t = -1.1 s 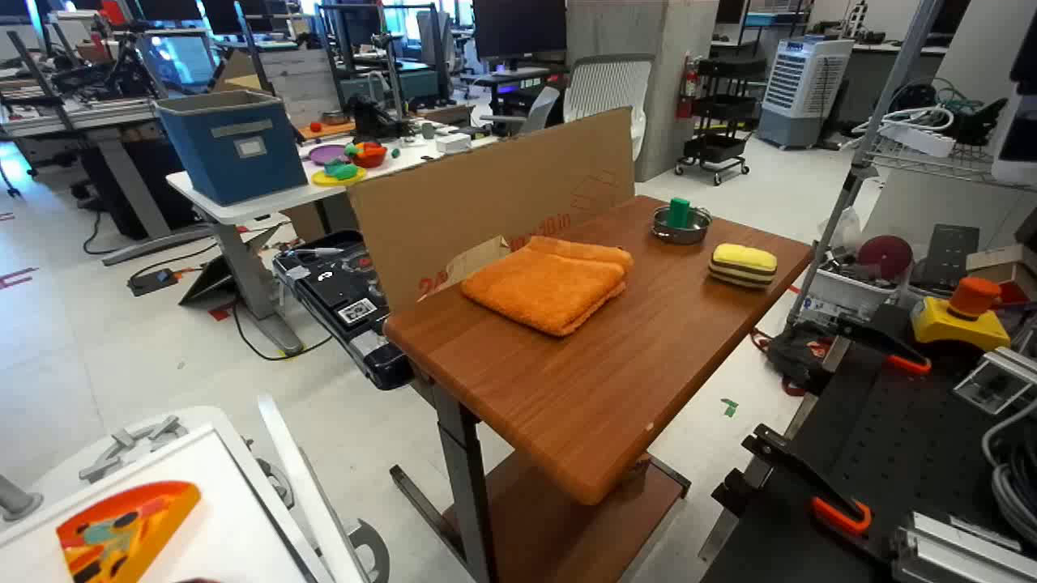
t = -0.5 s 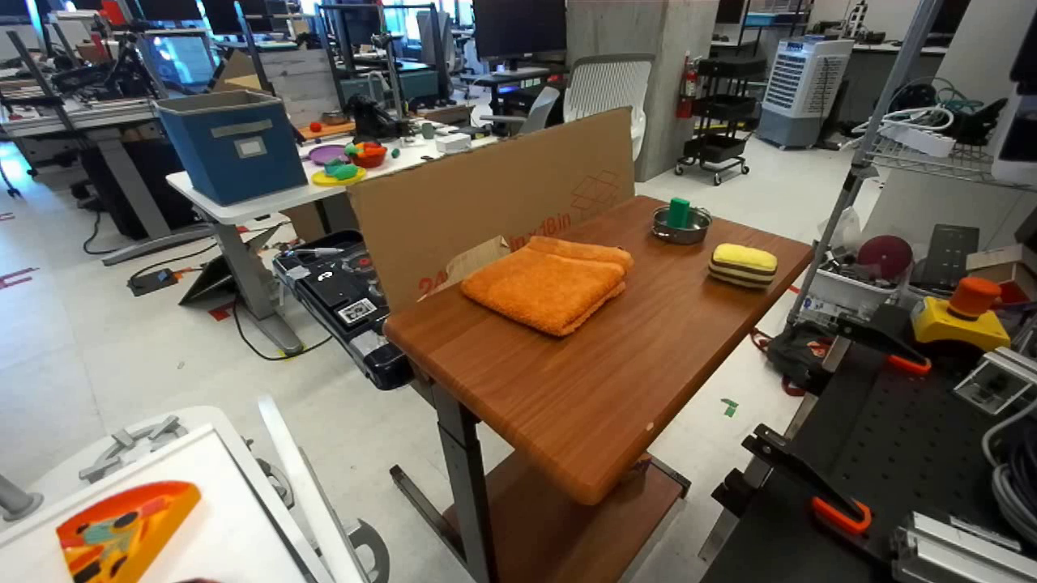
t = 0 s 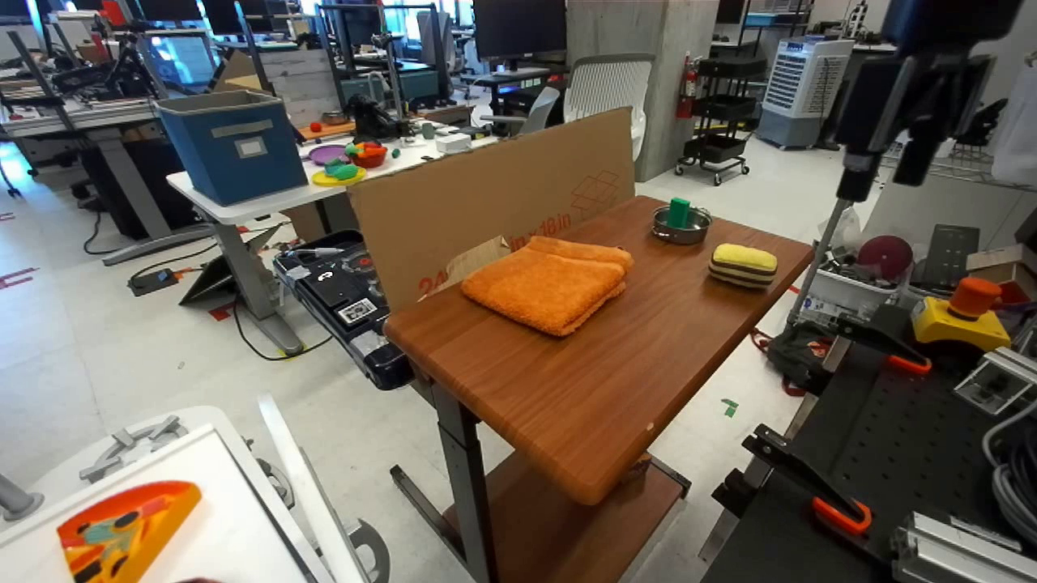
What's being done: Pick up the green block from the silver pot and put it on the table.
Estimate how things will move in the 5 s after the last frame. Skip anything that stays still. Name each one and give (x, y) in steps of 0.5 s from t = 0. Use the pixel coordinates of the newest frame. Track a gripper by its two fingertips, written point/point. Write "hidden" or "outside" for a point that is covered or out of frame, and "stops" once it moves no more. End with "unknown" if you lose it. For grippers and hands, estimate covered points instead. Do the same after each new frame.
green block: (677, 215) (677, 215) (677, 215) (677, 215) (677, 215) (677, 215) (677, 215) (680, 204) (682, 191) (682, 202) (676, 285)
gripper: (912, 183)/(860, 198) (774, 162)/(730, 185) (717, 156)/(679, 176) (694, 167)/(660, 182) (685, 178)/(656, 193) (701, 197)/(675, 212) (698, 212)/(682, 221) (690, 204)/(685, 208) (700, 180)/(697, 184) (699, 190)/(697, 195) (692, 283)/(691, 290)

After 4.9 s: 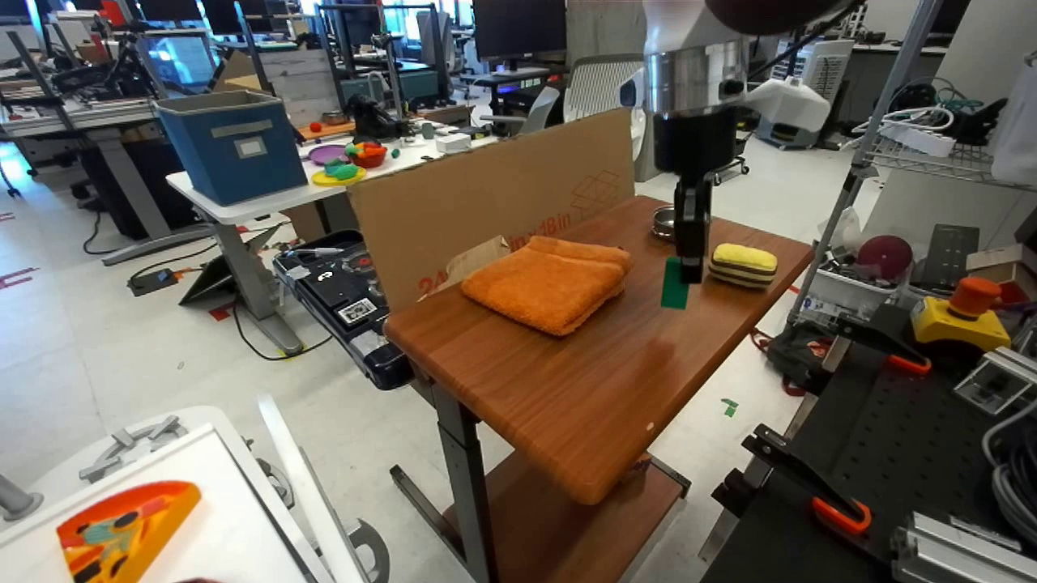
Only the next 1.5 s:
green block: (676, 283) (675, 296) (675, 308) (674, 317)
gripper: (693, 274)/(692, 281) (690, 306)/(689, 315) (703, 265)/(697, 295) (738, 226)/(724, 264)

